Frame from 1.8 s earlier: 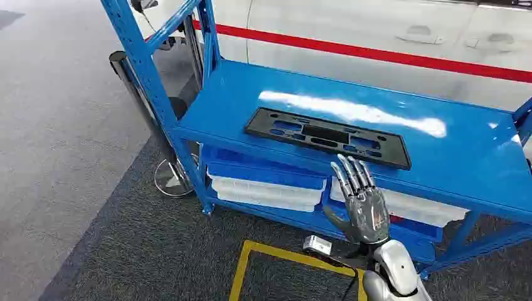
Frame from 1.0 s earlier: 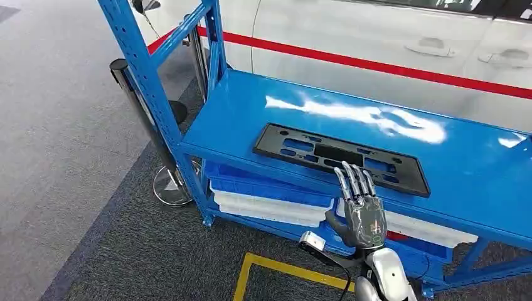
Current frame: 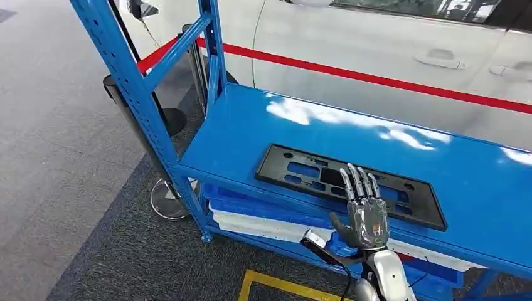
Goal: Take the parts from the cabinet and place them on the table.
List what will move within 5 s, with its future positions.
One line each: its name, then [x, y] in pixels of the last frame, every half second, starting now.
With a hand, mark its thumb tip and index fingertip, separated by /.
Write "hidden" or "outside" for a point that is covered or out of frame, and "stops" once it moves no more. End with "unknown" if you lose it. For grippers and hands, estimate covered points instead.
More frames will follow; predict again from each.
black license plate holder: [351, 187] [350, 189] [349, 191] [351, 181] [354, 165] [381, 139] [464, 134] [504, 163] [489, 167] [474, 172] [451, 168]
right robot hand: [332, 215]/[342, 170] [331, 206]/[335, 165] [330, 198]/[328, 160] [335, 188]/[333, 156] [344, 177]/[345, 153] [367, 160]/[377, 147] [456, 163]/[468, 156] [525, 192]/[528, 180] [505, 196]/[509, 183] [486, 199]/[491, 187] [459, 193]/[465, 181]

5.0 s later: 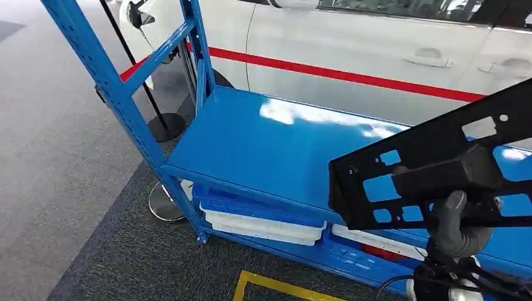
black license plate holder: [451, 168] [432, 155] [426, 155] [426, 162] [426, 169] [428, 177] [433, 185] [437, 186] [432, 181] [420, 177] [420, 172]
right robot hand: [459, 193]/[465, 181] [433, 180]/[442, 170] [426, 184]/[435, 172] [421, 190]/[431, 179] [417, 197]/[428, 185] [418, 205]/[429, 193] [424, 212]/[434, 201] [428, 214]/[438, 202] [418, 213]/[430, 200] [403, 209]/[417, 196] [400, 204]/[416, 192]

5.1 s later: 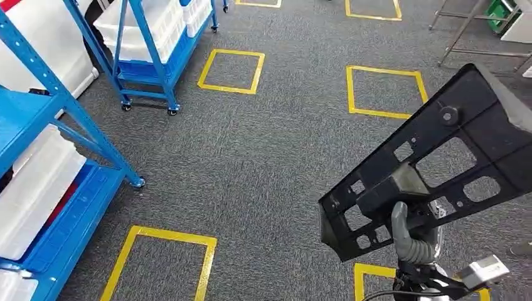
black license plate holder: [421, 170] [455, 202] [460, 213] [461, 211] [457, 207] [455, 205] [456, 202] [456, 170] [452, 96] [446, 72] [450, 66]
right robot hand: [401, 203]/[416, 191] [435, 233]/[450, 222] [439, 246]/[456, 234] [440, 247]/[458, 235] [432, 244]/[452, 232] [426, 241]/[448, 230] [429, 238]/[450, 227] [432, 203]/[455, 193] [436, 121]/[462, 113] [434, 94]/[461, 86] [440, 88]/[465, 78]

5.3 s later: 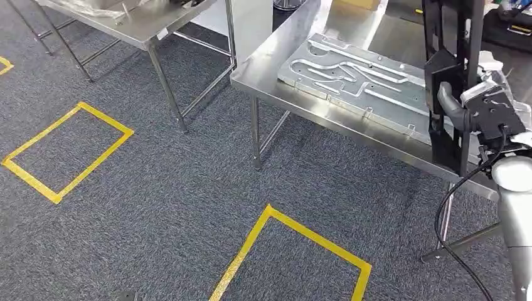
black license plate holder: [453, 62] [471, 37] [467, 33] [465, 46] [447, 54] [416, 123] [393, 157] [396, 164] stops
right robot hand: [444, 84]/[468, 73] [456, 42]/[474, 16] [459, 42]/[456, 10] [459, 48]/[455, 19] [444, 60]/[441, 36] [407, 129]/[396, 106] [386, 161]/[376, 143] [384, 168]/[373, 150] [384, 168]/[374, 149] [386, 168]/[376, 147] [389, 168]/[380, 145]

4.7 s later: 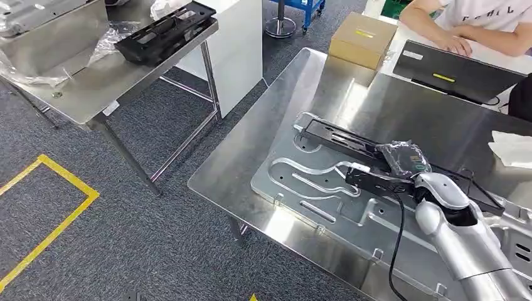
black license plate holder: [399, 165] [397, 166] [397, 174] [389, 176] [382, 179] [354, 174] [359, 154] [387, 144] [416, 135] [453, 136] [507, 135]
right robot hand: [387, 167]/[377, 146] [390, 168]/[382, 145] [395, 176]/[385, 139] [448, 165]/[458, 143] [501, 153]/[531, 146] outside outside outside outside outside outside
human hand: [465, 42]/[470, 55] [465, 42]/[470, 55] [465, 42]/[470, 55] [461, 44]/[465, 56] [457, 45]/[461, 57] [446, 39]/[448, 52] [444, 32]/[446, 44] [480, 35]/[484, 46] [517, 38]/[522, 48] outside outside

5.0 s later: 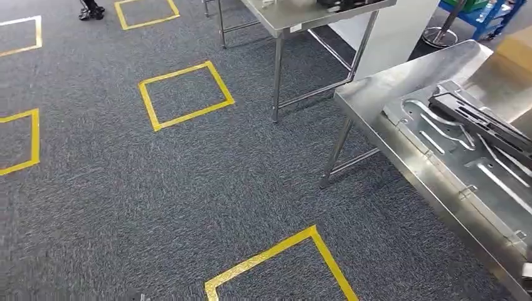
black license plate holder: [507, 135] [529, 133] hidden hidden hidden hidden hidden hidden hidden hidden hidden
right robot hand: outside [452, 243]/[485, 198] [353, 229]/[349, 168] outside outside outside outside outside outside outside outside

